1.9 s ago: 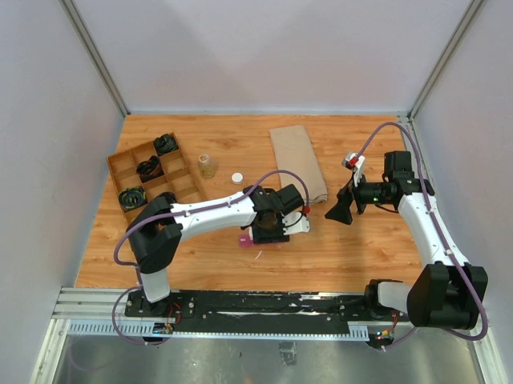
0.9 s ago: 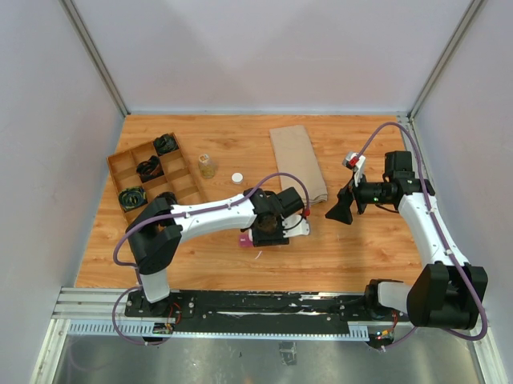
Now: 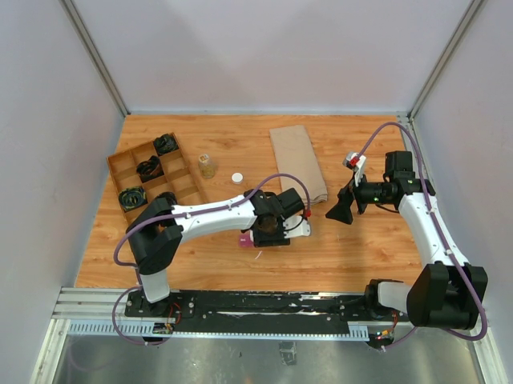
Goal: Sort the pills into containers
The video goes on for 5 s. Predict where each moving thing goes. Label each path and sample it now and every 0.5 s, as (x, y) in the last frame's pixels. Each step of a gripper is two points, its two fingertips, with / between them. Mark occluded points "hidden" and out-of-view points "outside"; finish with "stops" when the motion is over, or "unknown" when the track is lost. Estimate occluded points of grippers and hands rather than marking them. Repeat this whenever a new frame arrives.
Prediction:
white pill bottle: (263, 234) (264, 234) (263, 234) (264, 234) (264, 234) hidden hidden hidden (248, 250) (240, 238) (237, 233)
robot's left gripper: (260, 227)/(261, 242) (260, 227)/(262, 243) (260, 228)/(261, 244) (261, 227)/(262, 243) (259, 226)/(261, 241) (260, 227)/(261, 243) (260, 226)/(261, 242) (264, 223)/(270, 240) (257, 239)/(262, 257) (240, 228)/(248, 245) (244, 227)/(251, 244)
robot's right gripper: (327, 214)/(338, 196) (327, 214)/(338, 196) (327, 214)/(338, 196) (327, 214)/(338, 196) (327, 214)/(339, 196) (328, 214)/(339, 196) (328, 213)/(340, 195) (327, 213)/(338, 194) (323, 229)/(327, 200) (314, 221)/(312, 189) (292, 210)/(285, 181)

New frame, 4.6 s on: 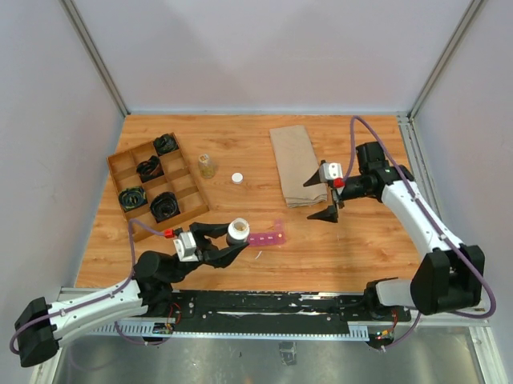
white pill bottle: (237, 233) (237, 233) (234, 228) (232, 223) (230, 223) (229, 225) (229, 226) (231, 227) (235, 232) (252, 241) (265, 247)
white bottle cap: (237, 178) (237, 178) (237, 178) (237, 178) (237, 178) hidden hidden hidden hidden (277, 196) (295, 220)
robot's left gripper: (241, 224)/(248, 241) (241, 226)/(248, 242) (234, 214)/(245, 226) (231, 219)/(241, 230) (230, 220)/(240, 232) (229, 222)/(239, 234) (230, 223)/(240, 235) (232, 225)/(241, 237) (237, 230)/(245, 243) (255, 237)/(260, 253) (268, 242)/(271, 260)
robot's right gripper: (307, 217)/(303, 186) (286, 202)/(278, 174) (251, 185)/(251, 162) (240, 185)/(246, 165) (236, 183)/(246, 167) (231, 186)/(239, 173) (233, 187)/(240, 175) (235, 186)/(240, 176) (239, 189)/(243, 182) (285, 185)/(287, 174) (299, 231)/(297, 218)

